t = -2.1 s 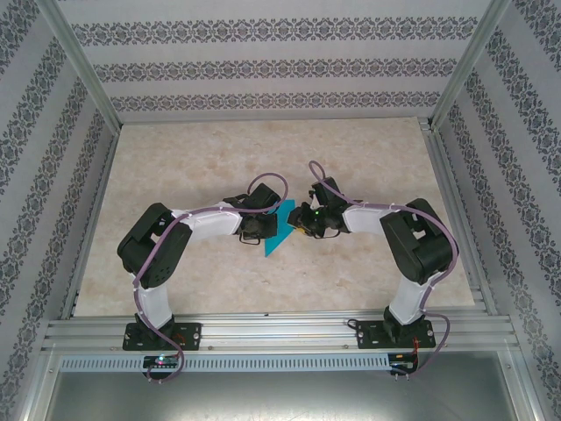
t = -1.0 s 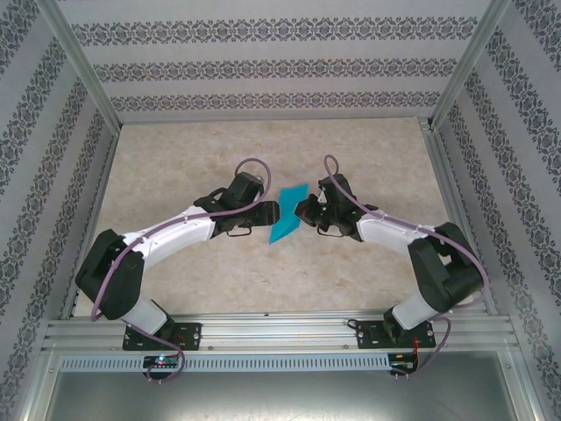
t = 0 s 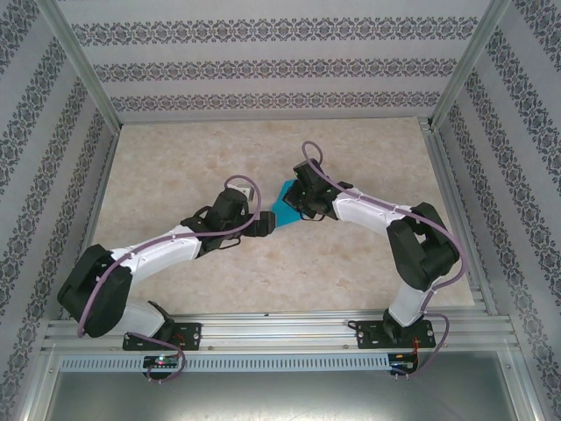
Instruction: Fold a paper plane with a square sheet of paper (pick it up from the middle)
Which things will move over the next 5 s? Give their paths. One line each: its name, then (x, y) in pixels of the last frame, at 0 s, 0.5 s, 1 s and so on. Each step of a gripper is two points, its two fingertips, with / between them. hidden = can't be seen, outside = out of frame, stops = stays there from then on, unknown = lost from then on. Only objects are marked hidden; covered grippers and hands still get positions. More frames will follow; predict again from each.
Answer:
teal paper sheet: (288, 204) (288, 206) (288, 207) (288, 206) (290, 209) (293, 215) (291, 219) stops
robot's left gripper: (243, 216)/(271, 219) (256, 220)/(279, 233) (265, 213)/(282, 228) (274, 219)/(282, 227) (278, 220)/(280, 222) (282, 224)/(283, 225) (282, 227)/(283, 227) (282, 228)/(283, 228) (281, 229)/(283, 229) (272, 222)/(281, 222) (274, 223)/(282, 222)
robot's right gripper: (290, 200)/(290, 200) (298, 211)/(298, 211) (290, 206)/(290, 206) (288, 208)/(288, 208) (286, 202)/(294, 212) (295, 195)/(307, 207) (294, 206)/(303, 214) (292, 210)/(300, 216) (290, 214)/(298, 219) stops

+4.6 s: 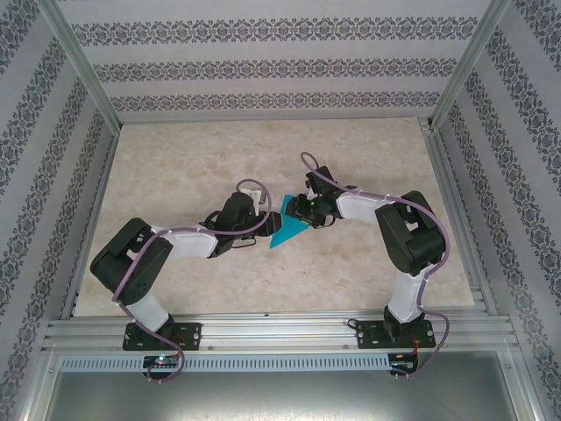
robot's left gripper: (272, 219)/(281, 219) (275, 223)/(284, 223) (279, 227)/(286, 226) (285, 227)/(287, 227) (286, 226)/(286, 226) (285, 227)/(285, 227) (285, 229)/(286, 229) (283, 227)/(287, 227) (278, 223)/(281, 223) (283, 227)/(286, 227) (281, 228)/(283, 228)

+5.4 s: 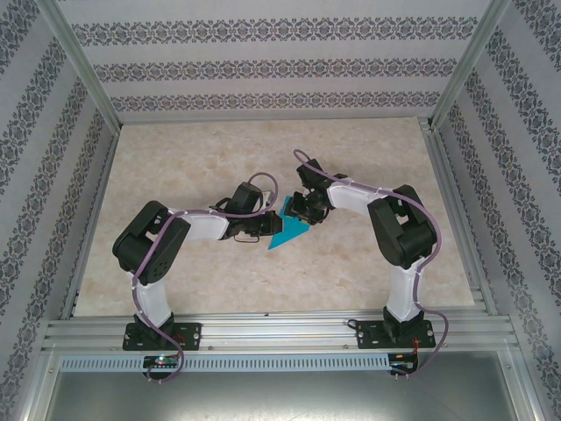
robot's right gripper: (290, 216)/(301, 220) (291, 217)/(302, 221) (291, 217)/(302, 221) (291, 218)/(301, 222) (290, 215)/(301, 220) (293, 213)/(294, 213) (285, 222)/(285, 222) (289, 223)/(289, 223) (298, 206)/(298, 206) (288, 218)/(288, 218) (295, 215)/(295, 215)

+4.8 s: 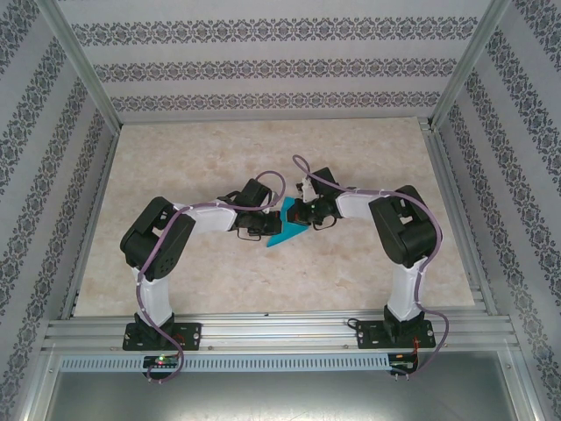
robot's left gripper: (278, 231)/(279, 231) (277, 231)/(277, 231) (277, 231)/(277, 231) (276, 231)/(277, 231) (276, 232)/(276, 232) (276, 232)/(276, 232) (271, 234)/(276, 233) (275, 238)/(280, 237) (271, 243)/(276, 242) (275, 237)/(280, 236) (278, 237)/(282, 236)
robot's right gripper: (289, 220)/(289, 220) (311, 202)/(311, 202) (290, 212)/(290, 212) (305, 204)/(305, 204) (309, 198)/(309, 198) (291, 215)/(291, 215) stops

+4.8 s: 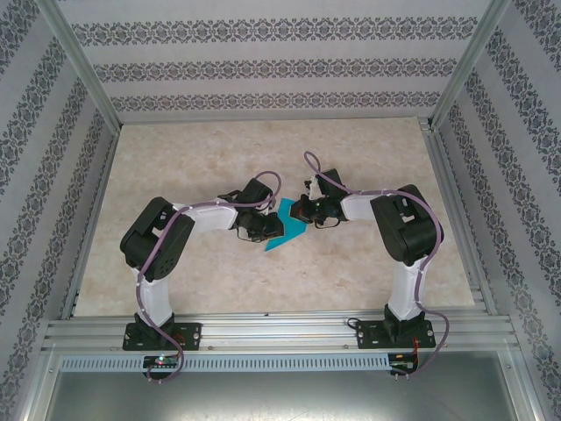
robot's left gripper: (278, 236)/(282, 235) (272, 244)/(276, 243) (263, 252)/(266, 252) (280, 227)/(281, 227) (280, 234)/(281, 233) (269, 255)/(270, 255) (270, 238)/(271, 238) (270, 243)/(271, 243) stops
robot's right gripper: (291, 216)/(291, 216) (291, 216)/(291, 216) (291, 216)/(291, 216) (290, 216)/(290, 216) (290, 217)/(290, 217) (290, 217)/(290, 217) (290, 217)/(290, 217) (288, 216)/(288, 216) (279, 224)/(279, 224) (277, 232)/(277, 232) (296, 209)/(296, 209)

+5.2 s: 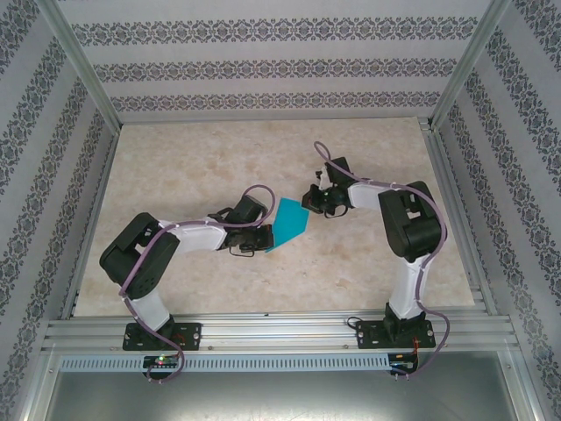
teal paper sheet: (288, 222) (287, 223) (284, 224) (284, 224) (284, 224) (284, 224) (284, 223) (281, 210) (278, 190) (275, 190) (272, 192)
robot's left gripper: (271, 244)/(272, 244) (262, 237)/(281, 234) (243, 215)/(271, 206) (240, 217)/(268, 206) (241, 217)/(268, 207) (237, 220)/(264, 210) (235, 221)/(261, 210) (239, 229)/(261, 214) (260, 219)/(274, 203) (265, 208)/(272, 199) (265, 203)/(268, 201)
robot's right gripper: (303, 206)/(303, 206) (308, 205)/(318, 211) (296, 215)/(306, 224) (291, 206)/(299, 214) (291, 209)/(301, 217) (283, 206)/(293, 214) (279, 220)/(285, 225) (277, 210)/(277, 210) (274, 184)/(274, 184) (271, 186)/(272, 187) (270, 189)/(271, 192)

